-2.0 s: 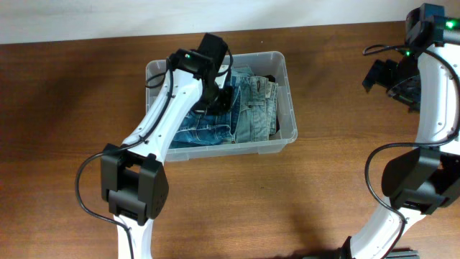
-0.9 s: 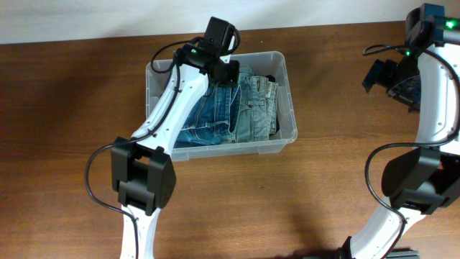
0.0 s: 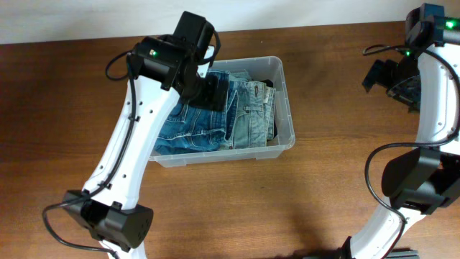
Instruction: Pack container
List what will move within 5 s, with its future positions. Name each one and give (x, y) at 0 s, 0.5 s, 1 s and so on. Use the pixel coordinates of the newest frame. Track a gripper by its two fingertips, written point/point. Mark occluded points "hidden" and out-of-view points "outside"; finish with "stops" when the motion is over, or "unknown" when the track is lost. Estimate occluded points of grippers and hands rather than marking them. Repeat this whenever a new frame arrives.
robot's left gripper: (182, 96)/(221, 102) (178, 106)/(217, 112) (184, 102)/(221, 115) (191, 97)/(227, 118) (158, 119)/(198, 138) (134, 150)/(174, 160) (113, 158)/(156, 161) (105, 161)/(148, 161) (112, 167)/(153, 168) stops

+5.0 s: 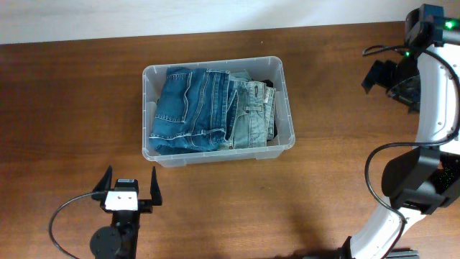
robot's right gripper: (371, 94)/(408, 111) (365, 80)/(406, 98) (371, 82)/(424, 102) (360, 113)/(407, 128) (335, 135)/(377, 135) (326, 143)/(371, 137) (318, 147)/(361, 140) (306, 156)/(345, 146) (301, 163)/(337, 152) stops

